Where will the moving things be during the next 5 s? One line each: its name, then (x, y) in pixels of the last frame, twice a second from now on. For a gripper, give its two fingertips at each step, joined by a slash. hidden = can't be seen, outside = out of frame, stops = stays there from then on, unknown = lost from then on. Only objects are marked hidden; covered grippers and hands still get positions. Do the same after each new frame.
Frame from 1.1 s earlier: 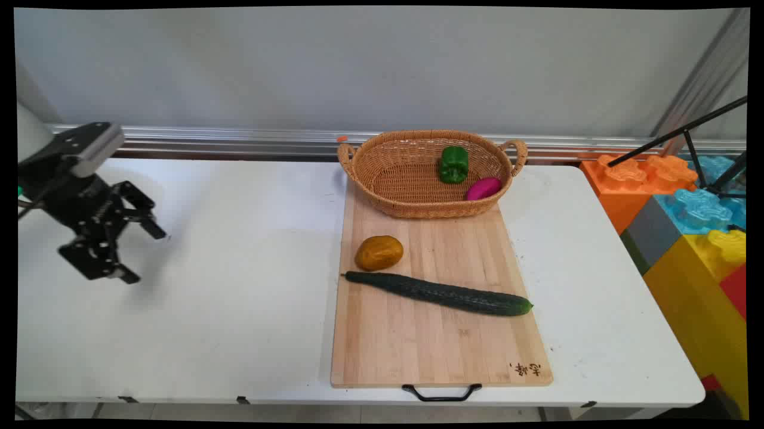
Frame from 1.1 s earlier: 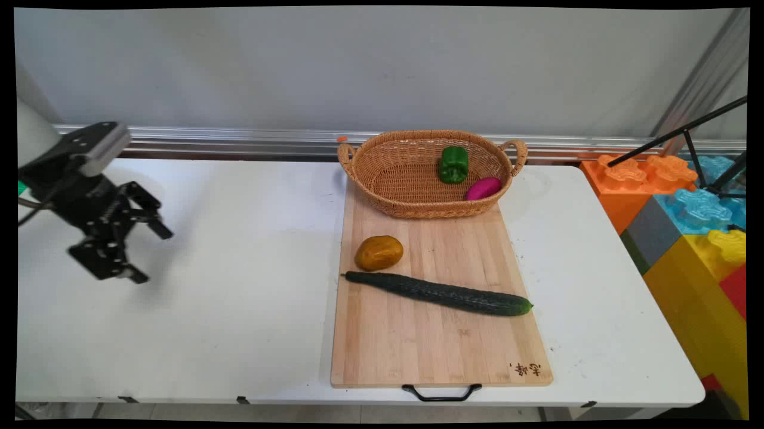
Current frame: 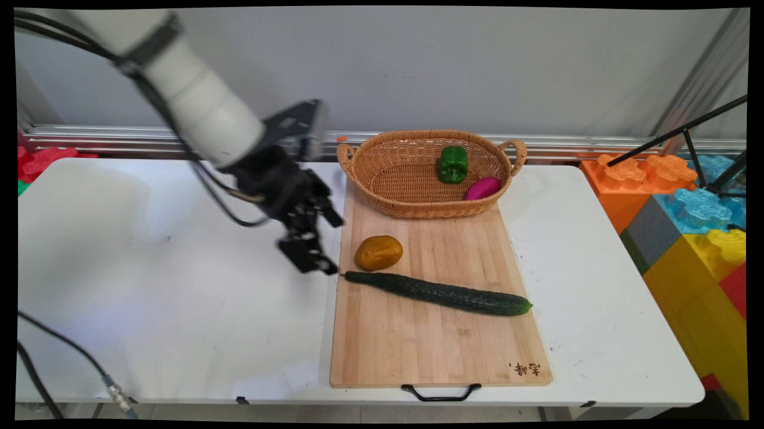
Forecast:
dark green cucumber: (444, 294) (444, 294) (444, 294) (444, 294) (444, 292) (455, 251) (468, 204) (481, 157) (472, 160) (460, 167) (449, 174)
robot gripper: (334, 271)/(340, 223) (390, 286)/(397, 240) (420, 300)/(422, 256) (429, 309)/(429, 273) (432, 305)/(432, 280) (441, 264)/(442, 241) (452, 217)/(453, 195) (462, 171)/(465, 149) (452, 173)/(454, 151) (440, 179)/(441, 158) (427, 185)/(429, 164)

